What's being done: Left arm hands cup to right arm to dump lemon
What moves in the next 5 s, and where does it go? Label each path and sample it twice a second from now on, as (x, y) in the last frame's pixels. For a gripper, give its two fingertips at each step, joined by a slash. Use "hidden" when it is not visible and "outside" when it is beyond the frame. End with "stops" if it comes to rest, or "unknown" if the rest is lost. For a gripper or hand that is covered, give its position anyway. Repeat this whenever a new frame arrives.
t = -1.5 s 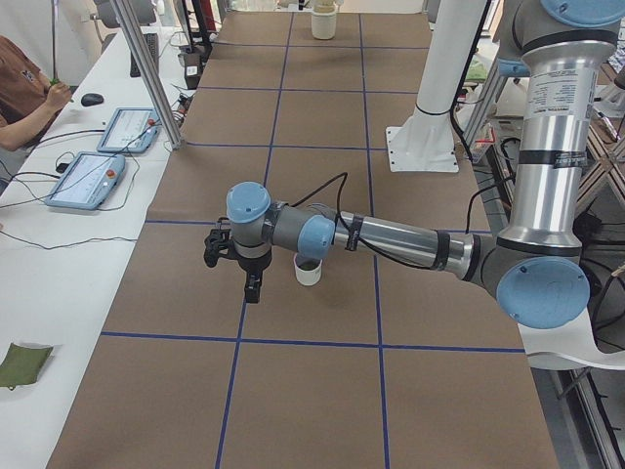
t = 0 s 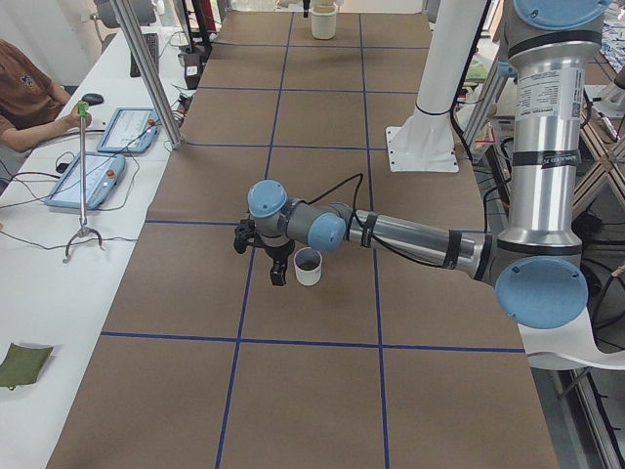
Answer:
white mug: (308, 268) (308, 268) (308, 268) (309, 269) (309, 269) (310, 266) (305, 251) (295, 217) (286, 169) (276, 142) (266, 115)
robot's left gripper: (283, 281)/(289, 253) (288, 274)/(299, 250) (296, 275)/(311, 254) (297, 274)/(312, 257) (297, 277)/(312, 261) (299, 274)/(306, 267) (298, 260)/(299, 259) (288, 220)/(288, 219) (287, 173)/(287, 172) (282, 137)/(282, 136) (275, 116)/(274, 116)
robot's right gripper: (306, 19)/(306, 11) (306, 22)/(305, 15) (306, 25)/(304, 18) (306, 26)/(304, 19) (307, 28)/(305, 21) (307, 28)/(305, 21) (307, 28)/(304, 21) (297, 29)/(295, 22) (282, 43)/(280, 34) (279, 68)/(277, 59) (288, 89)/(284, 78)

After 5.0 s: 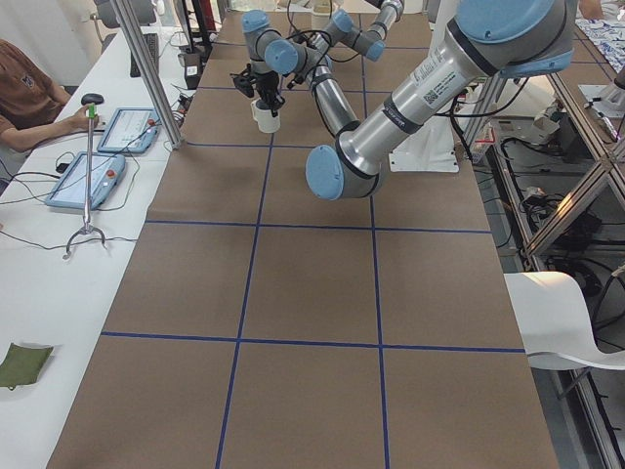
white mug: (266, 115) (273, 105) (280, 95) (286, 89) (289, 88) (291, 87) (293, 87) (294, 86) (295, 86) (296, 86) hidden
robot's left gripper: (275, 117)/(274, 116) (277, 101)/(277, 101) (291, 91)/(290, 91) (296, 87)/(295, 87) (300, 87)/(299, 87) (304, 86)/(303, 86) (305, 85)/(305, 85) (307, 85)/(306, 85) (308, 84)/(307, 84) (308, 75)/(294, 70) (295, 68)/(276, 57)
robot's right gripper: (288, 88)/(284, 77) (297, 97)/(293, 84) (300, 101)/(296, 87) (299, 99)/(296, 85) (298, 99)/(296, 85) (297, 98)/(295, 85) (297, 99)/(295, 85) (297, 99)/(295, 86) (296, 99)/(295, 87) (296, 98)/(294, 86) (296, 85)/(294, 77)

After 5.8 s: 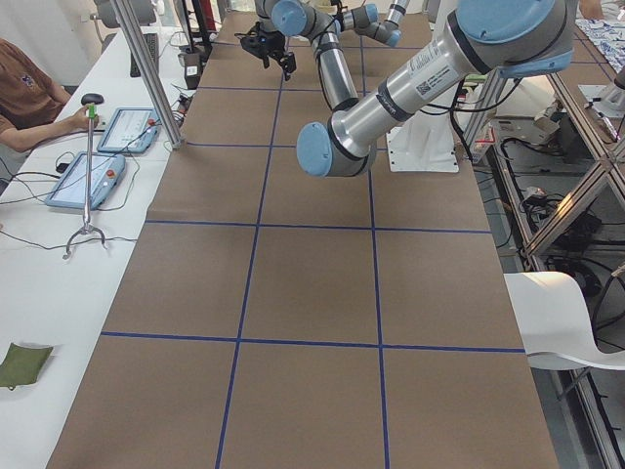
robot's left gripper: (287, 81)/(268, 69) (287, 83)/(268, 71) (287, 83)/(269, 71) (288, 82)/(269, 71) (287, 82)/(268, 70) (284, 79)/(265, 67) (283, 73)/(264, 61) stops
robot's right gripper: (304, 35)/(303, 33) (316, 22)/(314, 24) (322, 11)/(321, 16) (326, 0)/(326, 11) outside/(326, 10) outside/(321, 8) outside/(320, 4) outside/(322, 2) outside outside outside/(318, 10)

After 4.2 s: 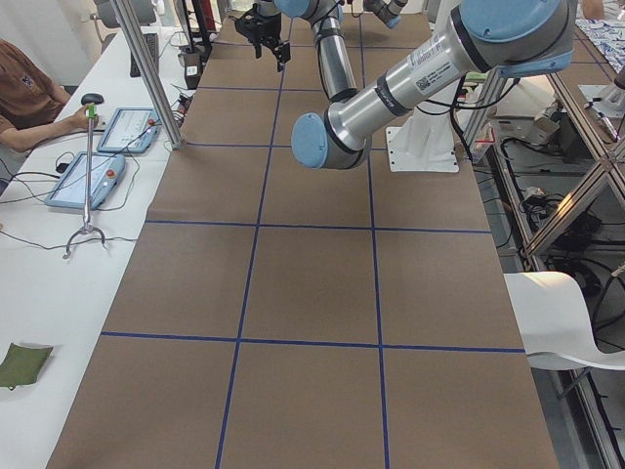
white mug: hidden hidden hidden hidden hidden (288, 53) (277, 77) (280, 94) (284, 104) (290, 106) (296, 107)
robot's left gripper: (279, 72)/(260, 60) (279, 73)/(260, 60) (279, 74)/(260, 61) (279, 78)/(261, 65) (278, 83)/(260, 71) (276, 86)/(259, 74) (272, 91)/(260, 77) (272, 96)/(263, 80) (278, 98)/(272, 82) (286, 104)/(281, 90) (299, 105)/(295, 92)
robot's right gripper: outside outside/(322, 2) outside/(316, 12) (307, 5)/(310, 23) (297, 28)/(300, 42) (287, 56)/(288, 64) (278, 86)/(276, 85) (277, 104)/(273, 98) (294, 120)/(287, 111) (304, 123)/(295, 113) (304, 121)/(296, 111)

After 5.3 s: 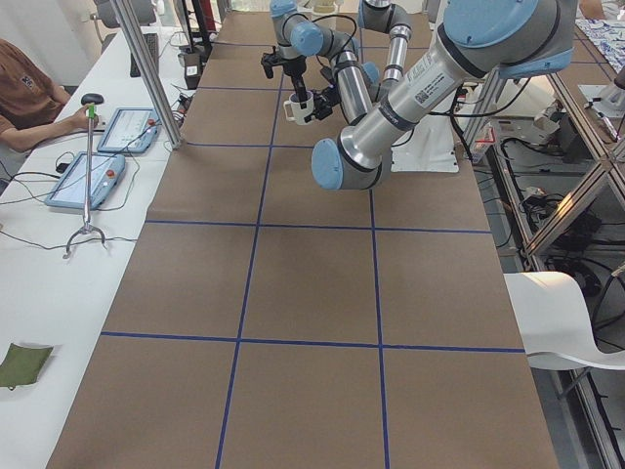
white mug: (300, 108) (300, 108) (300, 107) (301, 107) (304, 106) (306, 104) (307, 108) (305, 140) (303, 171) (302, 204) (307, 238)
robot's left gripper: (304, 109)/(299, 96) (308, 111)/(305, 100) (309, 110)/(307, 104) (310, 108)/(309, 105) (310, 107)/(309, 106) (310, 104)/(310, 103) (309, 98)/(309, 97) (297, 101)/(297, 100) (298, 151)/(298, 151) (301, 205)/(301, 204) (302, 245)/(302, 244)
robot's right gripper: (304, 121)/(295, 110) (304, 119)/(295, 109) (304, 119)/(296, 109) (304, 119)/(296, 109) (306, 120)/(297, 110) (316, 128)/(306, 116) (319, 130)/(309, 118) (310, 118)/(301, 106) (294, 100)/(288, 87) (289, 94)/(283, 84) (272, 85)/(266, 74)

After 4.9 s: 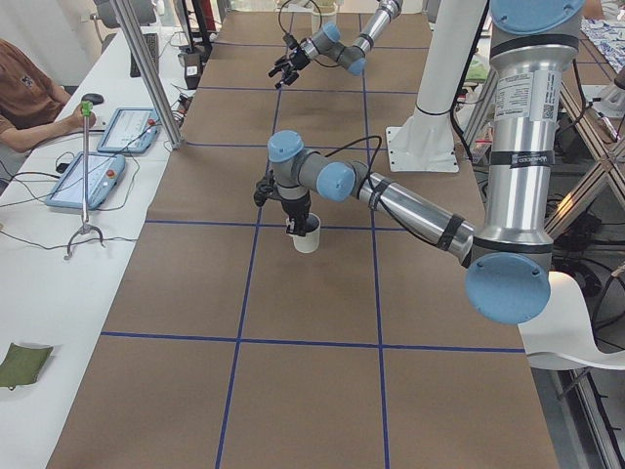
white mug: (306, 234) (312, 251) (313, 261) (304, 257) (298, 258) (297, 266) stops
robot's left gripper: (302, 234)/(303, 233) (308, 262)/(308, 261) (310, 268)/(310, 267) (302, 264)/(302, 263) (294, 262)/(294, 261) (291, 269)/(293, 256) (265, 277)/(274, 249) (248, 308)/(260, 278) (244, 323)/(253, 290) (249, 319)/(257, 286) (265, 326)/(270, 292)
robot's right gripper: (276, 88)/(270, 77) (271, 72)/(265, 64) (274, 61)/(269, 55) (275, 61)/(270, 54) (275, 61)/(270, 54) (276, 60)/(271, 54) (275, 46)/(272, 39) (278, 28)/(275, 20) (301, 17)/(299, 10) (320, 13)/(321, 6) (322, 11)/(323, 3)

